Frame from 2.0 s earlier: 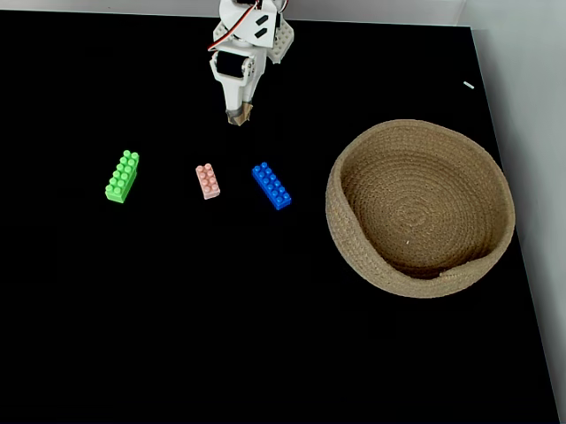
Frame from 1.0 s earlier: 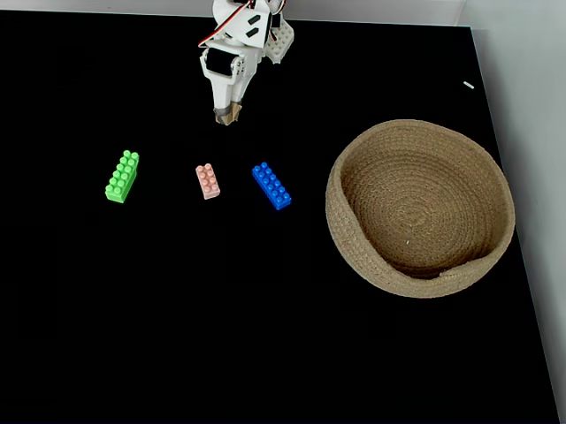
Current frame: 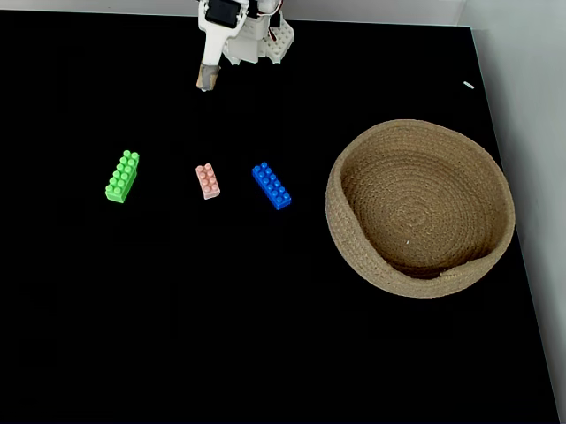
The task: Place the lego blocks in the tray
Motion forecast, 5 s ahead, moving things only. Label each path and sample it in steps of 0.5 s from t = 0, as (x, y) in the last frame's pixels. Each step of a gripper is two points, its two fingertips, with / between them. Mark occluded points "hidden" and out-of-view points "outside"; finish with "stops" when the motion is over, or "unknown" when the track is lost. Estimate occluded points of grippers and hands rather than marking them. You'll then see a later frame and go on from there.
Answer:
green lego block: (122, 177) (122, 177) (122, 177) (122, 177) (115, 173) (108, 169) (122, 155) (290, 119) (380, 143) (388, 211) (384, 255)
white robot gripper: (205, 89)/(207, 87) (180, 117)/(168, 92) (147, 143)/(119, 109) (134, 168)/(100, 131) (126, 173)/(102, 144) (119, 179)/(104, 156) (130, 170)/(121, 146) (302, 128)/(285, 110) (391, 146)/(376, 132) (340, 163)/(329, 143) (265, 166)/(250, 140)

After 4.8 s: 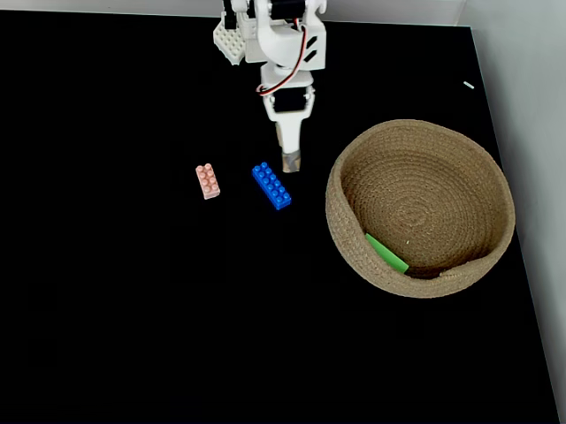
pink lego block: (208, 181) (208, 181) (208, 181) (208, 181) (208, 181) (205, 181) (195, 179) (233, 152) (319, 133) (380, 158) (366, 195)
white robot gripper: (291, 171)/(283, 146) (227, 159)/(200, 132) (223, 173)/(180, 146) (216, 179)/(167, 152) (228, 186)/(179, 159) (226, 191)/(186, 166) (201, 189)/(178, 169) (235, 161)/(220, 144) (317, 140)/(307, 124) (385, 152)/(377, 134) (367, 156)/(357, 130)

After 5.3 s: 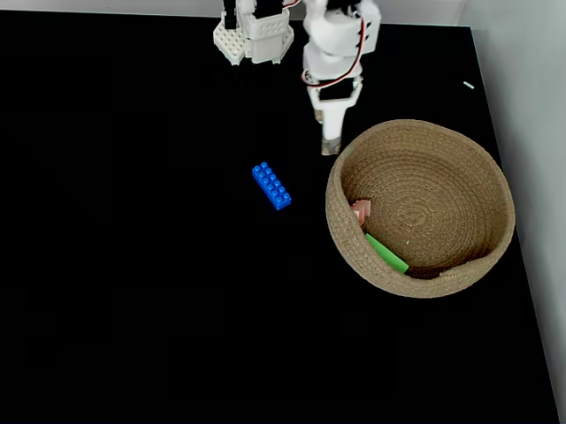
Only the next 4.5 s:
blue lego block: (272, 185) (272, 185) (275, 179) (282, 167) (288, 155) (363, 165) (400, 238) (433, 226) stops
white robot gripper: (330, 155)/(321, 123) (236, 172)/(267, 138) (240, 173)/(276, 143) (260, 171)/(288, 145) (279, 169)/(300, 148) (352, 176)/(373, 157) (356, 184)/(386, 168) (325, 175)/(334, 170) (293, 157)/(298, 152) (260, 139)/(263, 135)

